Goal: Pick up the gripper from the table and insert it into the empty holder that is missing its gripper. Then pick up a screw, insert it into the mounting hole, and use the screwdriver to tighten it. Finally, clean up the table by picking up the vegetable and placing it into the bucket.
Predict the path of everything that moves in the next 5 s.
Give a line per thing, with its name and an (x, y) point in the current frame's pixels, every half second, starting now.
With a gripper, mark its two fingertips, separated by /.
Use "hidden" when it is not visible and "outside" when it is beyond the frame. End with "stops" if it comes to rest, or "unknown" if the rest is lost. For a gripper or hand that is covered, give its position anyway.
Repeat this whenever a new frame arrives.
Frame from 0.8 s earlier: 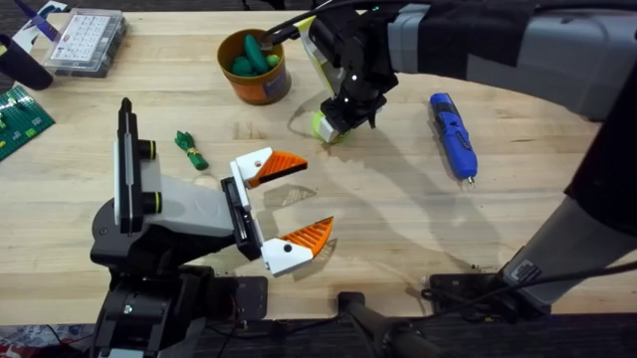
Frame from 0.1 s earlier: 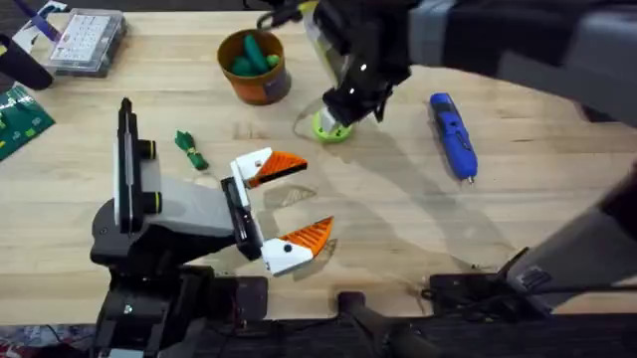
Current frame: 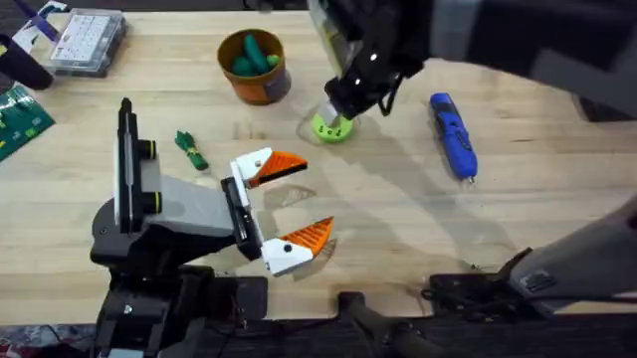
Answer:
robot's right gripper: (335, 117)/(351, 106) (328, 104)/(344, 94) (333, 105)/(349, 96) (329, 104)/(344, 96) (329, 110)/(344, 101) (325, 112)/(340, 103) (325, 113)/(340, 105) (332, 111)/(335, 109) (333, 110)/(333, 110) (340, 96)/(340, 96) (361, 69)/(361, 69)

